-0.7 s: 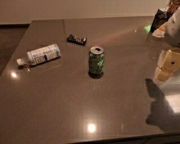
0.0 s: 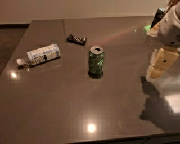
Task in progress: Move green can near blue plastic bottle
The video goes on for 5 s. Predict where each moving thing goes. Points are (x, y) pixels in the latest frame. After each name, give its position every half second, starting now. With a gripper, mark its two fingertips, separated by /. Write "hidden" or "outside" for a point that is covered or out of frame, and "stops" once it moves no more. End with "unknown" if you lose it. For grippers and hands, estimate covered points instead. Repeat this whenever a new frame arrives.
green soda can: (96, 60) (96, 60) (96, 60) (96, 60) (96, 60) (96, 60) (95, 60) (93, 58) (84, 52) (73, 48) (64, 49)
robot gripper: (150, 80)/(148, 33) (135, 78)/(134, 35) (119, 76)/(120, 37) (106, 74)/(108, 39) (101, 74)/(104, 40) (98, 73)/(100, 43) (95, 68)/(97, 49) (92, 62)/(93, 50) (83, 56)/(84, 45) (72, 52)/(74, 41) (62, 53)/(64, 42)

